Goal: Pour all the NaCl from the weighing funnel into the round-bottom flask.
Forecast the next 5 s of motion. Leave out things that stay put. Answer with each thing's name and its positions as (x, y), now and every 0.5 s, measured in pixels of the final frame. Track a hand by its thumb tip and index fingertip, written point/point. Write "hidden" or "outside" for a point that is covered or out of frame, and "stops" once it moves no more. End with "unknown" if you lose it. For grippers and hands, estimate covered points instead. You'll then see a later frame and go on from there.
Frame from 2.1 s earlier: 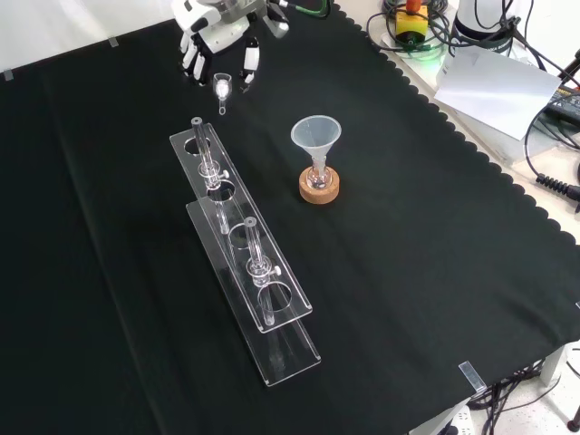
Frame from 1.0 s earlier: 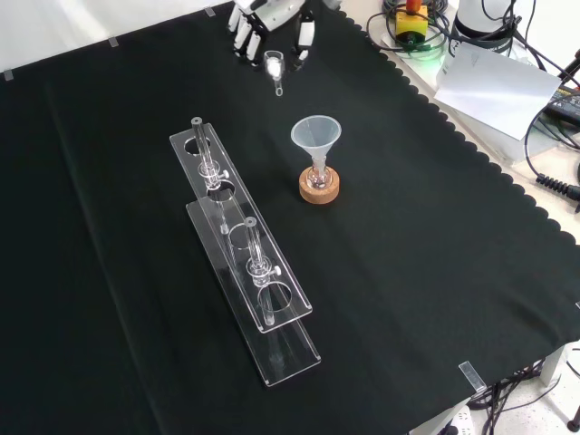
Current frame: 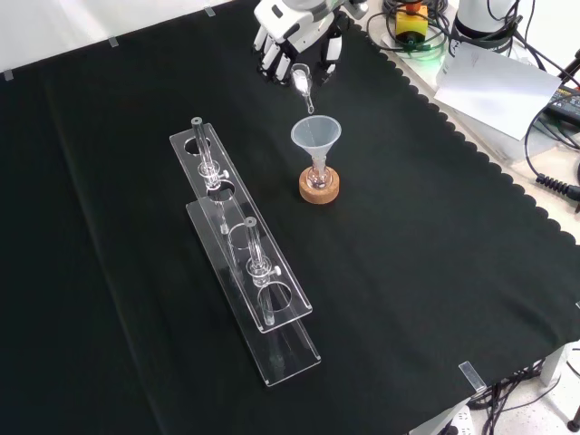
five-fingered robot hand: (323, 82)/(284, 83) (322, 85)/(282, 90) (322, 87)/(282, 93) (324, 90)/(284, 97) (330, 81)/(289, 85) (318, 73)/(276, 76) (316, 79)/(275, 83) (318, 83)/(277, 89) (322, 89)/(282, 96) stops

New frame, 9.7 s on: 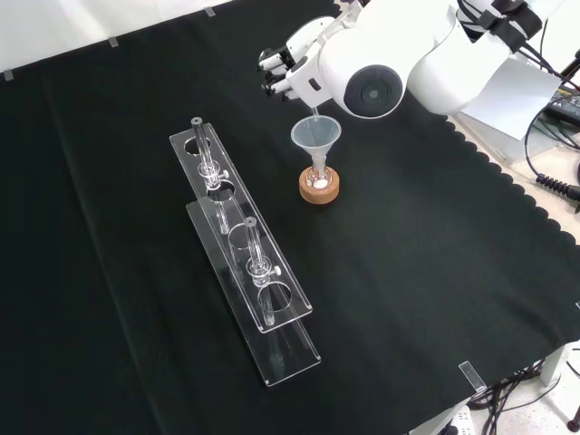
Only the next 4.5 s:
glass weighing funnel: (307, 90) (309, 92) (310, 94) (308, 94) (305, 93) (303, 92) (301, 92) (300, 92) (298, 91) (293, 88)
five-fingered robot hand: (321, 78)/(284, 99) (322, 80)/(286, 102) (323, 81)/(287, 104) (321, 81)/(285, 105) (319, 80)/(283, 104) (317, 79)/(281, 102) (316, 80)/(279, 99) (316, 80)/(276, 96) (315, 81)/(273, 92) (311, 80)/(268, 89)

